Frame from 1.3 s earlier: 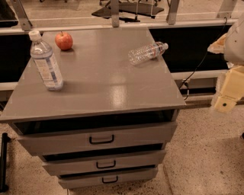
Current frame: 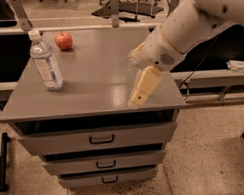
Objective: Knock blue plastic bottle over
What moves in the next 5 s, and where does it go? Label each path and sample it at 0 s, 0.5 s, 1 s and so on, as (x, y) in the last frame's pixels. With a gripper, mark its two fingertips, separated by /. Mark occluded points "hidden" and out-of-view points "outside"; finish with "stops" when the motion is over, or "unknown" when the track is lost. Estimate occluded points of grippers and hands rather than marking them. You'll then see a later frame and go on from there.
blue-labeled plastic bottle: (47, 63) (47, 63) (47, 63) (47, 63) (47, 63) (47, 63) (47, 63) (47, 63) (47, 63) (47, 62) (50, 55)
robot gripper with yellow fingers: (133, 106)/(130, 54) (108, 105)/(108, 56) (97, 103)/(99, 54) (89, 96)/(90, 51) (80, 89)/(82, 47) (71, 84)/(74, 46) (58, 85)/(65, 50) (47, 85)/(57, 53) (41, 83)/(51, 56) (37, 80)/(45, 60) (40, 69)/(46, 57)

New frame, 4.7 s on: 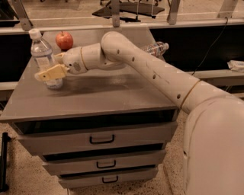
blue-labeled plastic bottle: (47, 61) (50, 49) (53, 31) (65, 32) (87, 43) (91, 53) (88, 62) (88, 67) (88, 74) stops
robot gripper with yellow fingers: (37, 77)/(43, 62) (42, 63)/(47, 52) (48, 46)/(52, 35) (63, 48)/(67, 36) (87, 58)/(90, 45) (91, 67)/(94, 54) (87, 75)/(90, 62) (85, 78)/(88, 64) (80, 82)/(86, 58) (85, 81)/(95, 46) (99, 77)/(113, 36)

